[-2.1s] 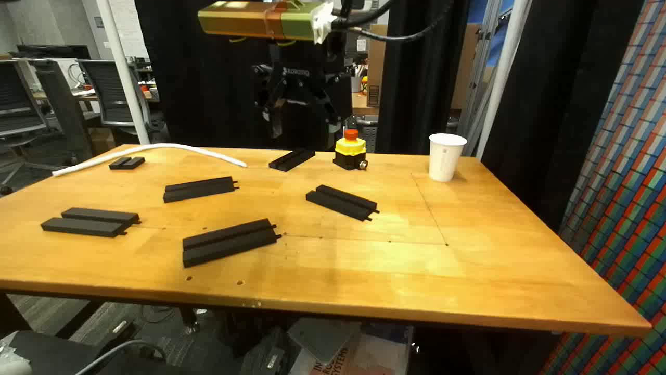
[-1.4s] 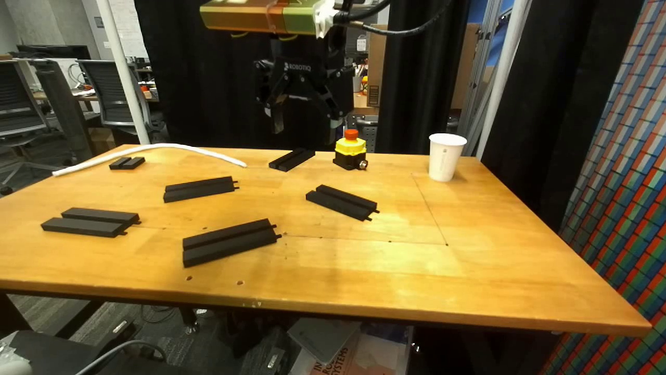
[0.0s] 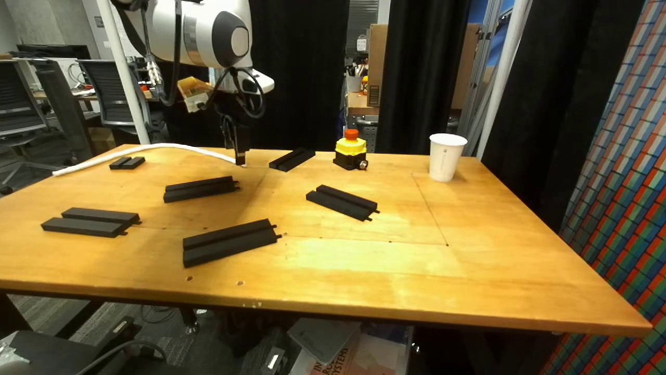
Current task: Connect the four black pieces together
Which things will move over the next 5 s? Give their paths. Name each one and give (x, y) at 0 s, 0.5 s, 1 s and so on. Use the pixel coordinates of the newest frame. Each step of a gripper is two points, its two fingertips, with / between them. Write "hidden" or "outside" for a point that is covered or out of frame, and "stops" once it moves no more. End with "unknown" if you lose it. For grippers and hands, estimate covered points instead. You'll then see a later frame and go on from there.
black track piece: (200, 189) (200, 189) (200, 189) (201, 190) (203, 191) (204, 192) (204, 192) (203, 192) (193, 187) (171, 178) (152, 176)
gripper: (242, 164)/(232, 150) (220, 162)/(214, 150) (196, 171)/(198, 160) (196, 191)/(199, 178) (201, 194)/(201, 181) (206, 184)/(202, 173) (210, 191)/(203, 179) (221, 198)/(210, 185) (214, 192)/(208, 181) (178, 185)/(184, 173) (152, 183)/(167, 172)

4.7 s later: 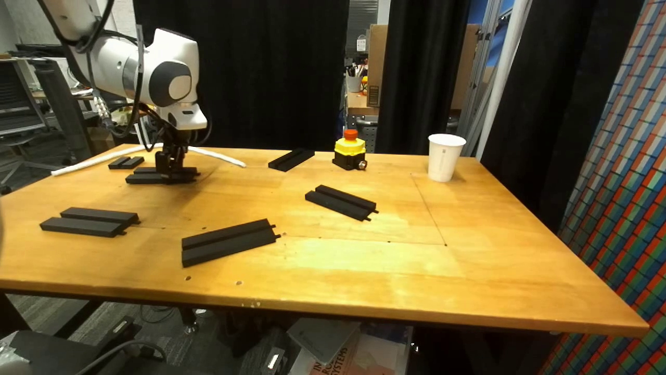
black track piece: (162, 175) (148, 176) (139, 179) (132, 183) (125, 190) (121, 194) (118, 195) stops
gripper: (168, 183)/(178, 171) (146, 183)/(163, 172) (142, 184)/(160, 172) (131, 191)/(150, 177) (124, 199)/(144, 184) (117, 207)/(144, 188) (111, 202)/(137, 182) (100, 192)/(129, 175) (79, 201)/(114, 185) (75, 221)/(110, 201) (78, 223)/(111, 202)

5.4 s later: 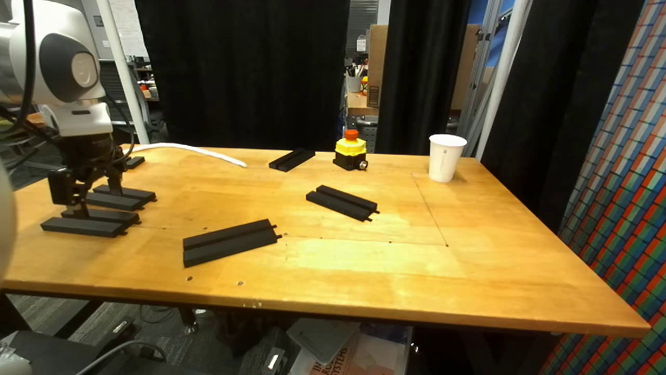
black track piece: (91, 222) (91, 222) (91, 222) (91, 222) (91, 222) (94, 221) (102, 219) (114, 217) (164, 205) (181, 199) (176, 201)
gripper: (86, 217)/(116, 195) (83, 222)/(116, 200) (85, 231)/(117, 207) (84, 232)/(114, 207) (83, 237)/(112, 211) (90, 234)/(112, 214) (106, 232)/(131, 214) (116, 230)/(141, 213) (175, 216)/(192, 200) (196, 204)/(208, 190) (174, 214)/(191, 201)

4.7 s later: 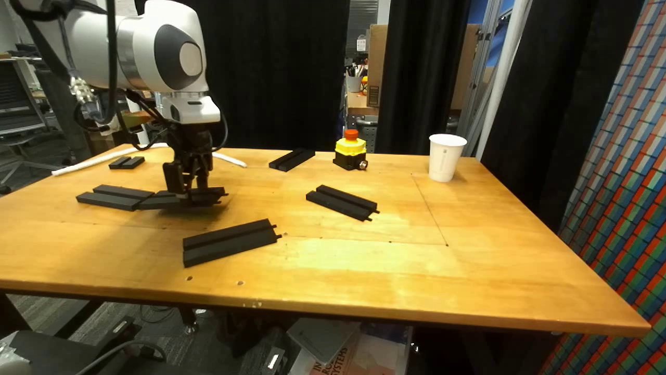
black track piece: (181, 198) (173, 202) (174, 204) (182, 204) (184, 203) (181, 202) (177, 200) (173, 201) stops
gripper: (189, 207)/(203, 194) (170, 214)/(189, 202) (173, 214)/(192, 201) (187, 213)/(204, 200) (192, 212)/(207, 197) (199, 210)/(210, 195) (189, 210)/(202, 195) (179, 211)/(194, 196) (173, 211)/(190, 196) stops

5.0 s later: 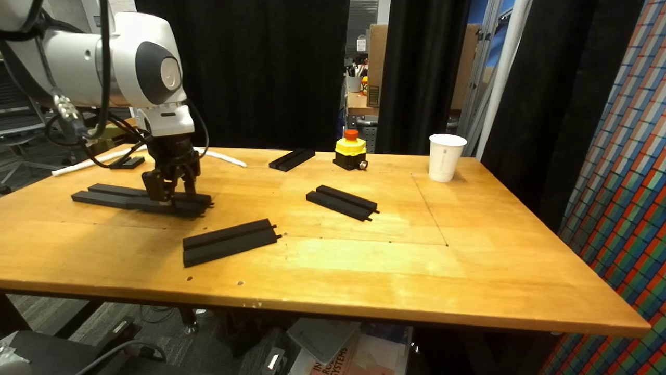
gripper: (174, 213)/(191, 198) (177, 212)/(193, 197) (177, 213)/(193, 197) (172, 213)/(189, 198) (168, 213)/(187, 198) (166, 215)/(185, 200) (167, 214)/(184, 199) (165, 212)/(182, 198) (161, 211)/(183, 193) (170, 195)/(191, 178) (190, 202)/(200, 185)

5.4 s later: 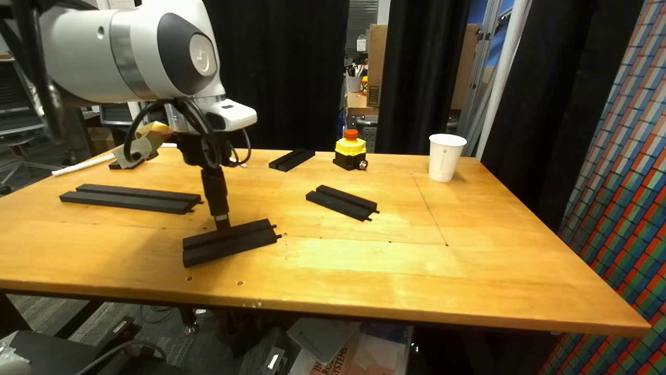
black track piece: (230, 242) (230, 242) (230, 242) (230, 242) (221, 231) (212, 219) (206, 207) (208, 198) (210, 198) (217, 199) (224, 199)
gripper: (225, 228)/(220, 207) (258, 241)/(242, 219) (265, 248)/(246, 224) (255, 251)/(240, 224) (246, 247)/(236, 226) (227, 237)/(223, 217) (222, 219)/(227, 200) (216, 211)/(226, 194) (215, 211)/(228, 195) (223, 212)/(236, 196) (231, 211)/(243, 196)

